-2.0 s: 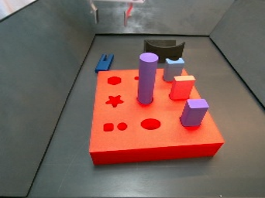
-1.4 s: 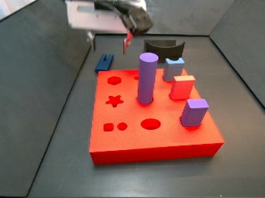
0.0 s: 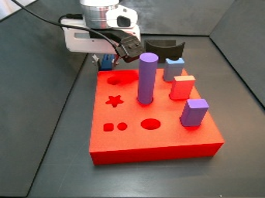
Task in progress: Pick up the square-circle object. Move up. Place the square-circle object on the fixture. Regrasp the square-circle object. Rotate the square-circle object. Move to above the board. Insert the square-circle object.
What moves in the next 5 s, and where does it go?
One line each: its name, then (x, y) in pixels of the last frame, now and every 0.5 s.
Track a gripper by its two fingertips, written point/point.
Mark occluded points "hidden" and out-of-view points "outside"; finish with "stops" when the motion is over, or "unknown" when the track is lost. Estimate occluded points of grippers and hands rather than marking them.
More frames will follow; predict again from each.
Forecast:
dark blue two-pronged square-circle peg: (107, 63) (109, 61) (110, 57) (109, 41) (107, 25) (109, 10) (121, 8) (135, 10) (148, 6) (157, 3) (163, 5)
gripper: (113, 72)/(102, 72) (115, 72)/(104, 72) (116, 67)/(104, 66) (116, 52)/(103, 52) (115, 32)/(101, 31) (115, 14)/(100, 14) (129, 16)/(115, 16) (144, 17)/(131, 18) (156, 15)/(143, 16) (166, 6)/(153, 7) (174, 5)/(161, 6)

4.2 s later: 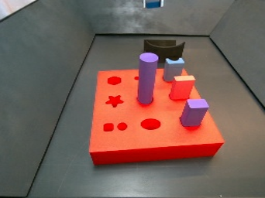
dark blue two-pronged square-circle peg: (152, 2) (160, 4) (164, 6) (163, 20) (163, 35) (163, 44) (163, 47) stops
gripper: (161, 7)/(148, 8) (170, 5)/(157, 6) (176, 5)/(163, 6) (174, 17)/(161, 18) (172, 36)/(160, 36) (173, 40)/(161, 39) (181, 33)/(155, 33) (186, 13)/(158, 12) (192, 0)/outside (191, 2)/outside (189, 2)/outside

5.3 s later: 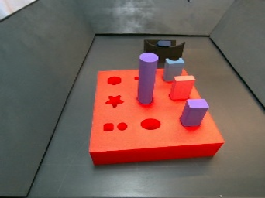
dark blue two-pronged square-circle peg: (163, 47) (163, 47) (163, 47) (163, 47) (163, 47) (163, 47) (163, 47) hidden hidden (131, 1) hidden
gripper: (188, 2)/outside outside outside outside (179, 16)/(152, 15) (176, 33)/(151, 33) (175, 44)/(151, 44) (162, 39)/(151, 39) (150, 20)/(138, 20) outside outside

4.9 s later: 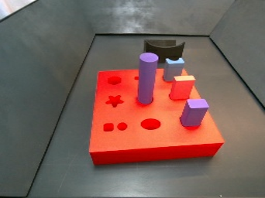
dark blue two-pronged square-circle peg: hidden hidden (121, 0) (117, 0) stops

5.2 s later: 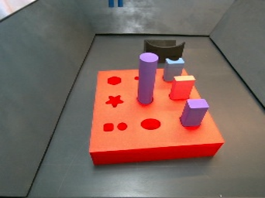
dark blue two-pronged square-circle peg: (116, 0) (114, 10) (115, 25) (116, 39) (116, 43) stops
gripper: outside (109, 6)/(122, 6) (110, 24)/(122, 24) (111, 39)/(123, 39) (107, 44)/(128, 44) (105, 44)/(130, 44) (105, 44)/(130, 44) (105, 44)/(130, 44) (104, 27)/(130, 27) (103, 22)/(129, 20) (104, 24)/(127, 19)

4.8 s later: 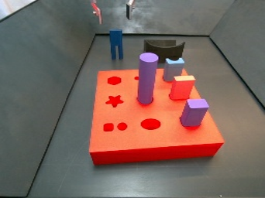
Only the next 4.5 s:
gripper: (103, 24)/(128, 20) (106, 25)/(126, 18) (109, 26)/(122, 17) (114, 27)/(118, 17) (119, 27)/(114, 17) (123, 26)/(109, 18) (127, 25)/(106, 19) (129, 23)/(104, 20) (129, 22)/(103, 22) (128, 32)/(103, 31)

